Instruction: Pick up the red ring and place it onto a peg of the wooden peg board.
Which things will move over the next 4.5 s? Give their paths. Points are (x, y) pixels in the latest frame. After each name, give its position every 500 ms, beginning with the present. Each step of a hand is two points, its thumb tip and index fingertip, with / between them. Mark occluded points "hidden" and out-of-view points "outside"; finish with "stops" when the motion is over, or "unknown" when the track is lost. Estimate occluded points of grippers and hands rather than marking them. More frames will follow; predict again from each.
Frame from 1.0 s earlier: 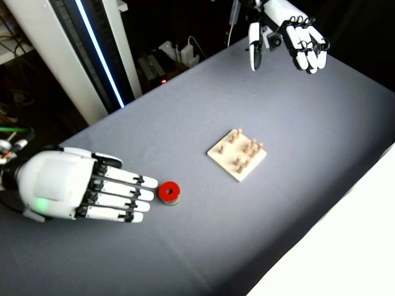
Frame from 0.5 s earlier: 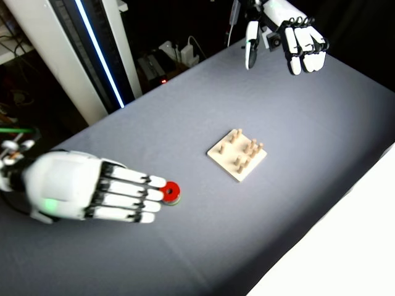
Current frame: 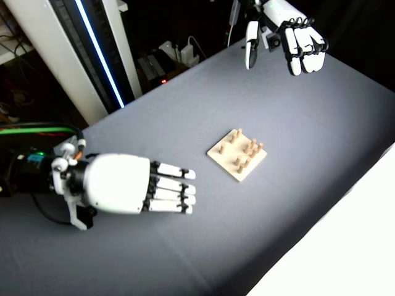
left robot hand: (154, 176)/(194, 175) (159, 186)/(195, 188) (160, 189)/(184, 191) (172, 178)/(189, 179) (197, 153)/(214, 150) (212, 140)/(228, 137) (216, 141)/(232, 139) (216, 147)/(233, 145) (217, 149)/(234, 147) (213, 136)/(245, 126)
right robot hand: (248, 68)/(296, 74) (246, 69)/(294, 75) (245, 71)/(289, 78) (245, 72)/(288, 80) (246, 71)/(291, 79) (248, 70)/(293, 77) (248, 69)/(293, 78) (250, 70)/(294, 78) (249, 70)/(294, 78) (250, 71)/(297, 75)

